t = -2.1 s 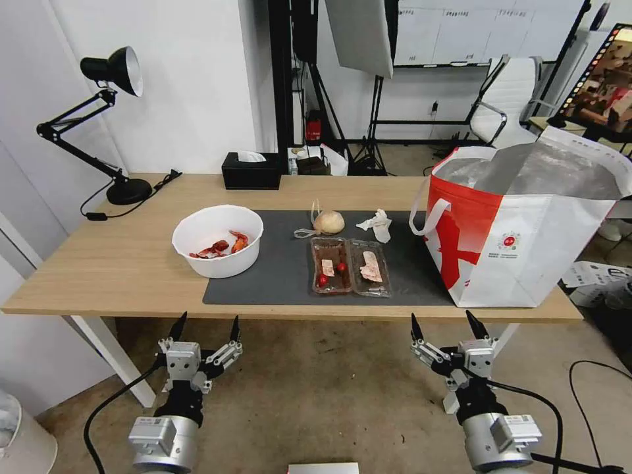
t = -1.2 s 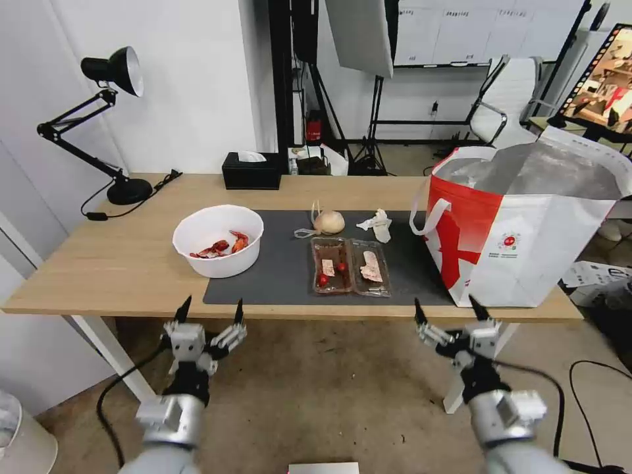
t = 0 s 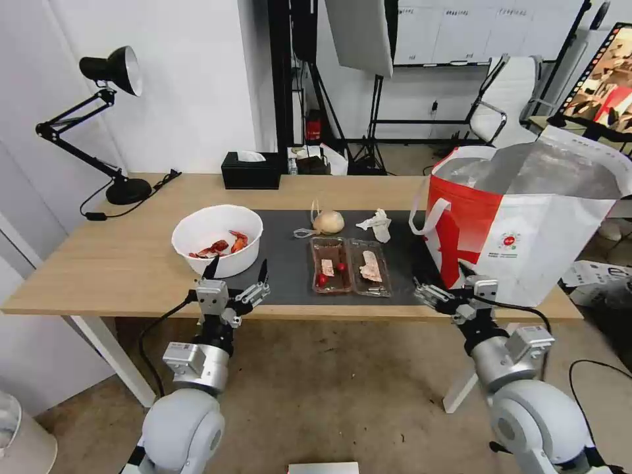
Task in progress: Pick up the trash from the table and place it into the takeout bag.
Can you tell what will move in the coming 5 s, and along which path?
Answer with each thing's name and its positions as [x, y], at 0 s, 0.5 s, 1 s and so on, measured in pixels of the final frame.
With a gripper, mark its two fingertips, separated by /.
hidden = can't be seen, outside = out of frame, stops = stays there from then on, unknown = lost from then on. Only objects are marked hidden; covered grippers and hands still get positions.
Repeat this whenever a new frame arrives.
clear plastic clamshell food box: [350, 267] [350, 267] [350, 267] [350, 267] [349, 265] [341, 262] [329, 263] stops
robot's left gripper: [216, 259]/[266, 262] [211, 265]/[260, 268] [204, 269]/[253, 271] [202, 269]/[252, 271] [200, 270]/[249, 272] [195, 270]/[245, 271] [191, 271]/[243, 271] [198, 271]/[247, 271] [244, 265]/[283, 263] [301, 271]/[328, 258] [297, 274]/[322, 259]
robot's right gripper: [456, 265]/[411, 265] [371, 303]/[350, 275] [353, 299]/[333, 270] [354, 300]/[336, 270] [362, 294]/[341, 267] [358, 272]/[335, 249] [336, 266]/[314, 242] [338, 228]/[318, 237] [332, 240]/[330, 242] stops

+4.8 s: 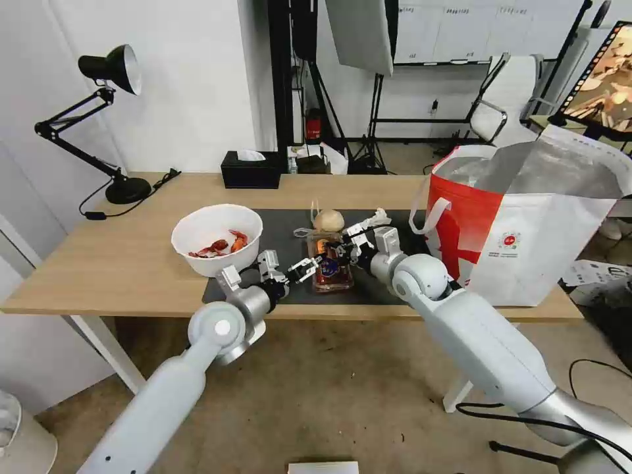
clear plastic clamshell food box: [330, 263] [330, 263] [330, 263] [327, 263] [312, 224] [375, 117] [497, 109] hidden hidden hidden hidden
robot's left gripper: [298, 269]/[323, 254] [300, 274]/[325, 259] [312, 274]/[326, 265] [316, 268]/[316, 268] [292, 210]/[292, 210] [368, 125]/[368, 125] [479, 127]/[479, 128] [484, 143]/[494, 151] [416, 140]/[454, 158] [271, 209]/[315, 228] [215, 286]/[262, 297]
robot's right gripper: [329, 243]/[329, 243] [331, 241]/[331, 241] [334, 245]/[334, 245] [335, 245]/[335, 245] [382, 215]/[368, 215] [387, 267]/[352, 272] [389, 277]/[350, 284] [397, 275]/[358, 282] [424, 267]/[381, 272] [475, 262]/[422, 268] [468, 302]/[414, 305]

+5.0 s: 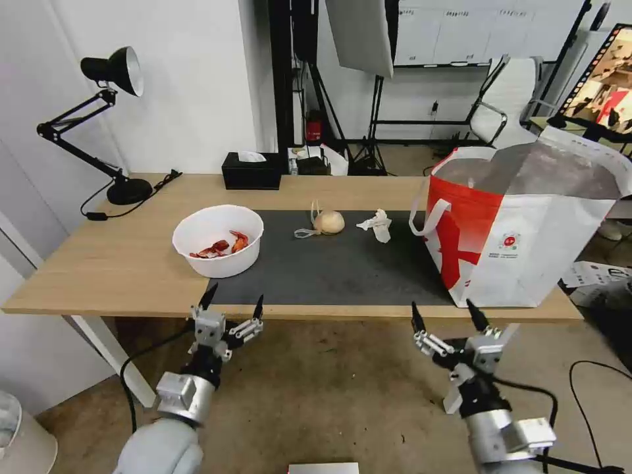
robot's left gripper: [215, 286]/[262, 297] [209, 298]/[257, 306] [209, 298]/[257, 306] [208, 298]/[255, 305] [194, 294]/[243, 298] [196, 298]/[245, 301] [200, 297]/[248, 301] stops
robot's right gripper: [468, 302]/[414, 305] [459, 316]/[408, 318] [454, 318]/[404, 320] [420, 301]/[376, 308] [362, 242]/[323, 249] [399, 207]/[362, 206] [404, 217]/[369, 215] [397, 219]/[363, 219] [397, 223]/[364, 222] [384, 225]/[367, 224] [374, 225]/[374, 225]

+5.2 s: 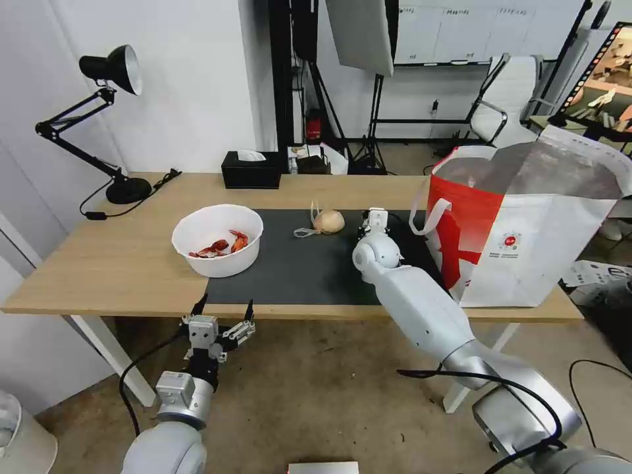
robot's left gripper: [205, 297]/[252, 301] [199, 292]/[248, 296] [191, 288]/[242, 291] [192, 287]/[243, 290] [196, 289]/[246, 292] [196, 286]/[246, 290] [204, 288]/[254, 293] stops
robot's right gripper: [374, 224]/[373, 224] [379, 190]/[379, 190] [401, 137]/[401, 137] [498, 130]/[497, 130] [510, 150]/[487, 147] [501, 151]/[450, 144] [443, 242]/[394, 251] [443, 309]/[396, 316] [441, 321]/[395, 326] [443, 313]/[397, 318] [438, 305]/[392, 310]

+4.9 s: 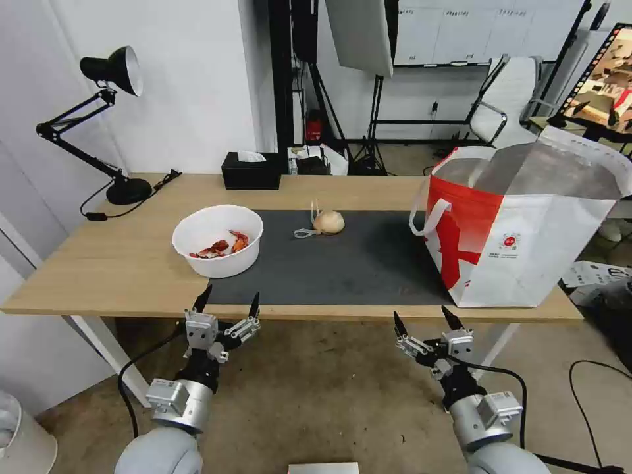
round beige bundle with string: [326, 222] [326, 222] [326, 222] [326, 222] [326, 222] [329, 221] [332, 219] [382, 163] [500, 132] [501, 151] hidden
robot's left gripper: [209, 288]/[258, 294] [207, 289]/[257, 295] [206, 294]/[255, 298] [202, 298]/[251, 302] [200, 297]/[249, 301] [200, 297]/[249, 301] [197, 297]/[247, 300] [195, 295]/[245, 298] [201, 298]/[251, 302] stops
robot's right gripper: [443, 308]/[396, 313] [408, 266]/[368, 274] [370, 226]/[336, 231] [349, 213]/[318, 218] [349, 215]/[318, 220] [345, 216]/[324, 219] [339, 216]/[335, 217] [415, 129]/[412, 129] [518, 139]/[512, 139] [535, 148]/[498, 148] [526, 157]/[469, 155]

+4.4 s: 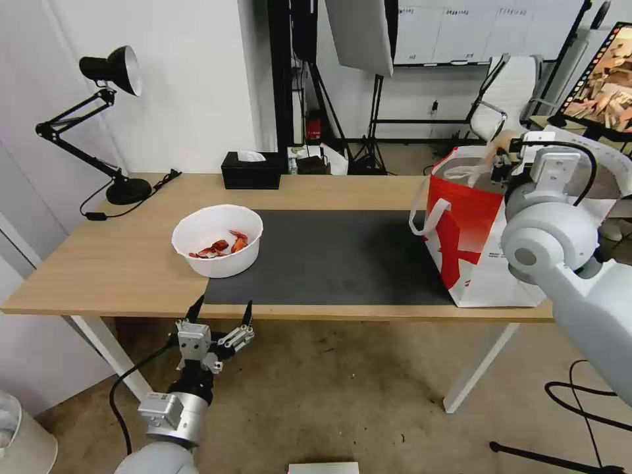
robot's left gripper: [201, 298]/[251, 303] [199, 298]/[250, 302] [184, 301]/[238, 303] [193, 308]/[245, 310] [193, 309]/[245, 311] [194, 309]/[246, 311] [189, 293]/[240, 294] [158, 232]/[203, 230] [158, 239]/[195, 232] [172, 247]/[201, 238] [184, 241]/[195, 238]
robot's right gripper: [532, 148]/[500, 148] [542, 155]/[483, 154] [457, 186]/[409, 194] [458, 262]/[410, 275] [445, 300]/[400, 310] [445, 313]/[401, 320] stops

